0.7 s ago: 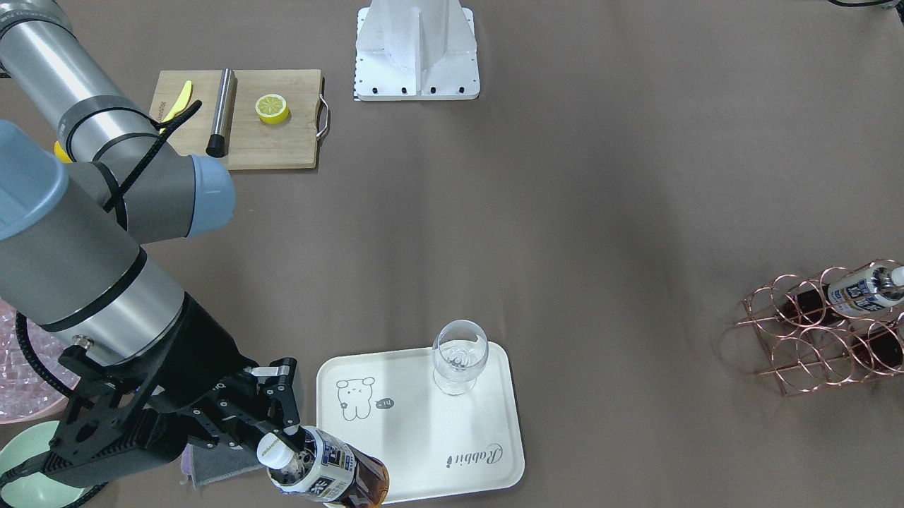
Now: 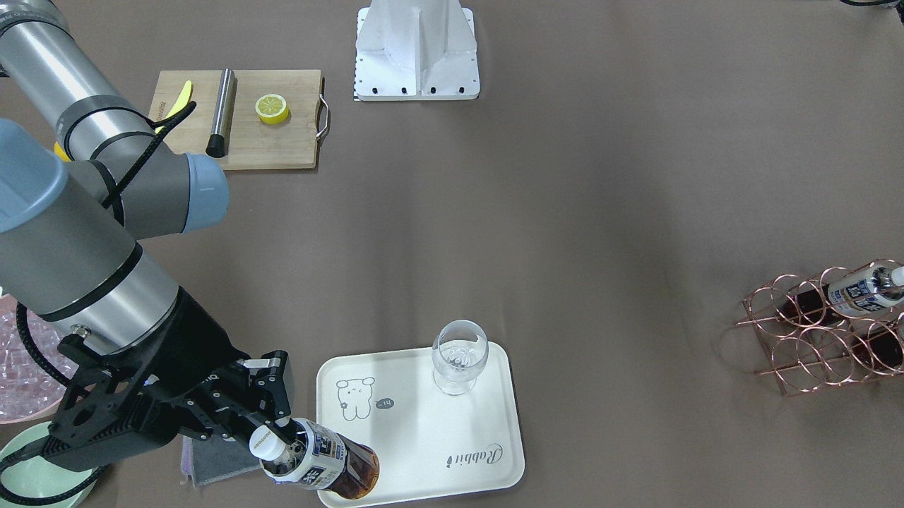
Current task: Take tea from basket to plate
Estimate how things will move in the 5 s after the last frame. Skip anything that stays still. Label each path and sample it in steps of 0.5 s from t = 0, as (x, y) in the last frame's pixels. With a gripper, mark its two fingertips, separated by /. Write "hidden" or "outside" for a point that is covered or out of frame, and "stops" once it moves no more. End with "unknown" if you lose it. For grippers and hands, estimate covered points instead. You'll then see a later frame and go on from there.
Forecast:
tea bottle with white cap: (323, 459) (333, 438) (341, 419) (343, 411) (347, 410) (344, 415) (340, 418) (336, 420) (342, 419) stops
robot's right gripper: (294, 436)/(266, 445) (308, 419)/(283, 426) (320, 403)/(296, 409) (327, 393)/(303, 397) (332, 402)/(308, 405) (329, 406)/(305, 410) (322, 409)/(297, 413) (323, 409)/(298, 412) (326, 408)/(295, 413) (340, 401)/(276, 412) (336, 386)/(268, 399)

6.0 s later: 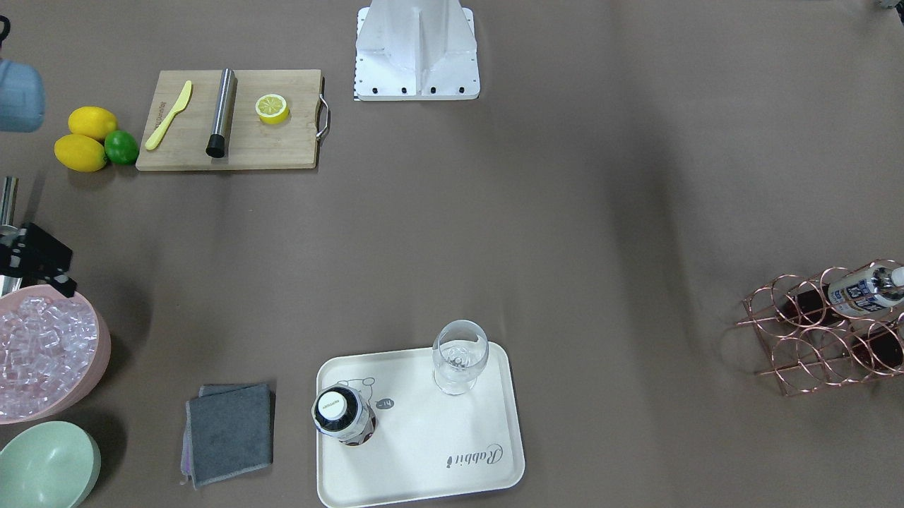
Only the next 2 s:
robot's right gripper: (81, 295)/(8, 315) outside outside outside outside

